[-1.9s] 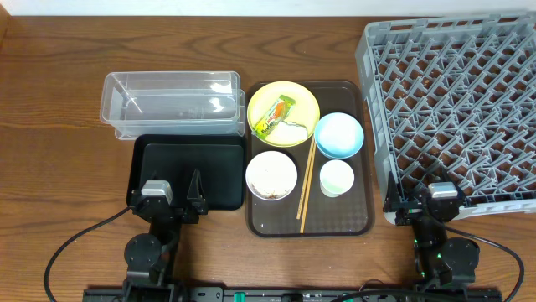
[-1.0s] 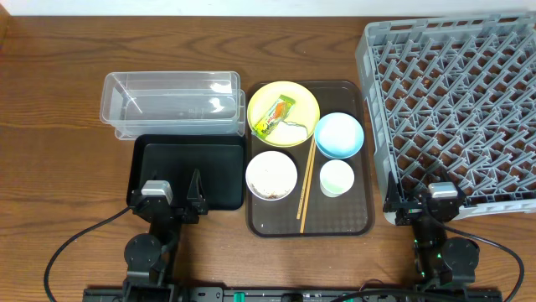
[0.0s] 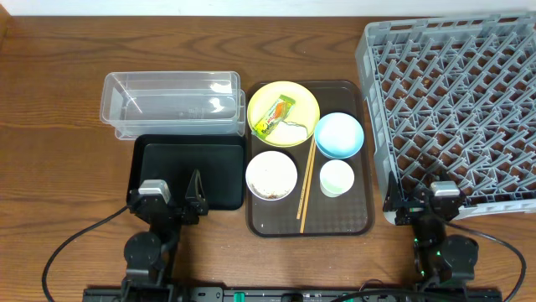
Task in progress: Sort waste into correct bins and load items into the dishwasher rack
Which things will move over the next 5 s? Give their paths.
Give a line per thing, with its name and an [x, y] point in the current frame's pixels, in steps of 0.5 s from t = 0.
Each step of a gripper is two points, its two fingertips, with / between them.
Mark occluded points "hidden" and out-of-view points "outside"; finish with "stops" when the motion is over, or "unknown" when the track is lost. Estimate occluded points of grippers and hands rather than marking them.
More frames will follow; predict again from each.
green snack wrapper: [274, 116] [274, 116] [274, 116] [274, 116] hidden [229, 75] hidden [188, 105] stops
robot's left gripper: [159, 174]/[197, 173] [158, 186]/[197, 182] [179, 120]/[217, 118] [257, 94]/[287, 113] [269, 126]/[280, 134] [271, 111]/[271, 112] [193, 98]/[204, 92] [240, 95]/[263, 99] [275, 110]/[292, 130] [282, 121]/[289, 130] [275, 100]/[276, 101]
robot's right gripper: [392, 173]/[438, 171] [398, 173]/[444, 173] [399, 163]/[446, 164] stops

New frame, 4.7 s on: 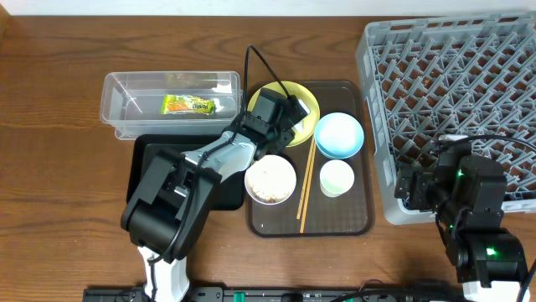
crumpled white napkin: [286, 129] hidden hidden [213, 102] stops
pale pink bowl: [271, 180] [271, 180] [271, 180] [271, 180] [271, 180] [271, 180] [273, 176] [262, 167] [234, 166] [218, 165] [206, 162]
rice food scraps: [271, 184] [271, 184] [271, 184] [271, 184] [271, 184] [271, 184] hidden hidden [214, 176] [209, 177] [202, 178]
robot's left gripper: [285, 123]/[285, 123] [241, 76]/[243, 77] [189, 88]/[220, 84] [259, 149]/[290, 151] [287, 178]/[304, 181] [289, 175]/[305, 178] [297, 180]/[305, 182] [294, 178]/[295, 179] [251, 160]/[252, 160] [223, 156]/[223, 155] [194, 143]/[193, 142]

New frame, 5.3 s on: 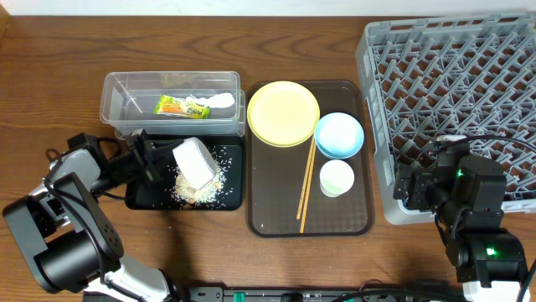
pale pink bowl: [195, 163] [206, 155] [246, 125] [269, 108] [272, 105] stops
white cup: [337, 178] [337, 178] [337, 178] [337, 178] [337, 178] [337, 178] [323, 180] [305, 137] [313, 135] [328, 151] [330, 150]
robot's left gripper: [182, 142]/[182, 141] [188, 142]/[188, 141] [264, 140]/[265, 140] [292, 109]/[293, 110] [284, 113]/[304, 119] [290, 145]/[317, 150] [314, 180]/[320, 182] [292, 134]/[293, 133] [307, 141]/[307, 141] [321, 155]/[322, 155] [319, 157]/[324, 152]
robot's right gripper: [397, 165]/[443, 165] [397, 165]/[443, 165] [397, 165]/[443, 165] [397, 165]/[443, 165] [397, 164]/[443, 164] [397, 164]/[443, 164] [397, 164]/[443, 164] [384, 160]/[427, 156] [336, 167]/[351, 137] [332, 171]/[334, 143] [332, 163]/[335, 145]

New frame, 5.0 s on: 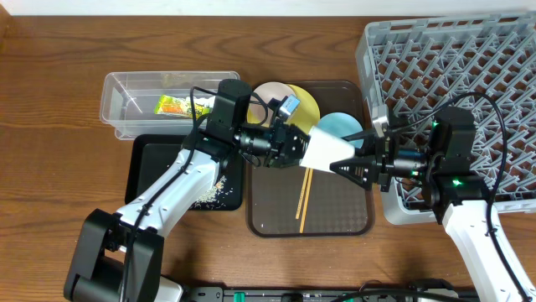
white cup: [327, 151] [380, 140] [434, 129] [459, 155] [456, 168] [460, 164] stops
light blue bowl: [338, 136] [338, 136] [338, 136] [338, 136] [338, 136] [338, 136] [338, 136] [336, 140] [339, 132] [359, 97] [411, 39]
wooden chopstick: [307, 172] [307, 172] [307, 172] [307, 172] [307, 172] [307, 172] [307, 172] [299, 170] [292, 168] stops
robot's left gripper: [319, 157]/[324, 152] [272, 158]/[297, 158] [203, 144]/[239, 143] [200, 143]/[237, 143] [200, 143]/[237, 143] [200, 146]/[237, 145] stops
robot's right gripper: [332, 164]/[334, 145] [344, 141]/[360, 132] [430, 130]/[456, 133] [458, 148]/[483, 156] [433, 150]/[474, 164] [406, 103]/[446, 109] [333, 101]/[364, 93] [336, 128]/[358, 122] [354, 138]/[355, 137] [390, 77]/[390, 77] [459, 7]/[459, 7]

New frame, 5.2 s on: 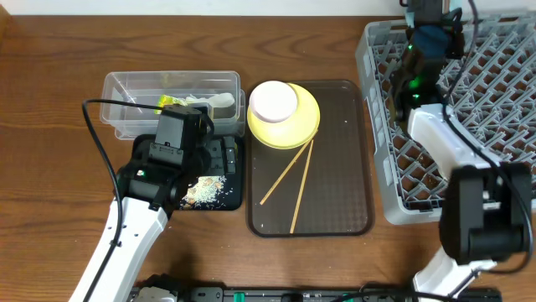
pale pink bowl: [273, 102] [273, 102] [273, 102] [273, 102] [273, 102] [293, 91] [383, 36] [471, 18] [470, 29] [450, 46] [431, 55]
light blue bowl: [432, 15] [411, 35] [402, 49] [397, 60] [391, 72] stops
robot's left gripper: [200, 148]/[237, 148] [200, 150]/[236, 150] [200, 150]/[236, 150] [197, 153]/[234, 152] [171, 166]/[209, 156] stops
robot's right gripper: [458, 11]/[458, 11] [436, 36]/[436, 36] [406, 65]/[416, 64] [336, 72]/[365, 65] [284, 98]/[301, 96] [305, 93]/[305, 93] [428, 22]/[428, 22] [502, 21]/[502, 21] [486, 36]/[486, 36] [460, 58]/[462, 58] [429, 73]/[449, 71]

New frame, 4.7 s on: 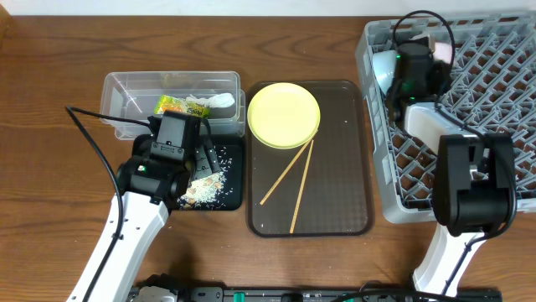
wooden chopstick: [301, 186] [301, 186] [301, 186] [305, 186] [327, 173] [386, 123] [391, 129] [393, 147] stops
wooden chopstick: [289, 167] [289, 167] [289, 167] [285, 167] [277, 167] [277, 167] [277, 167] [277, 167] [283, 165] [309, 158] [336, 150]
yellow plate: [283, 116] [283, 116] [283, 116] [283, 115] [283, 113] [283, 113] [283, 113] [283, 113] [285, 113] [293, 113] [301, 113]
robot's left gripper: [170, 165]/[208, 154] [170, 165]/[208, 154] [170, 165]/[208, 154] [170, 166]/[208, 155] [170, 166]/[208, 155] [170, 166]/[208, 155] [170, 166]/[208, 155] [151, 173]/[188, 159] [139, 177]/[175, 159] stops
robot's right gripper: [440, 69]/[446, 68] [406, 76]/[430, 73] [313, 149]/[333, 146] [299, 185]/[311, 184] [322, 176]/[322, 176] [395, 120]/[395, 120] [385, 132]/[401, 129] [331, 120]/[347, 118] [267, 168]/[283, 166] [285, 178]/[288, 178] [324, 170]/[324, 170]

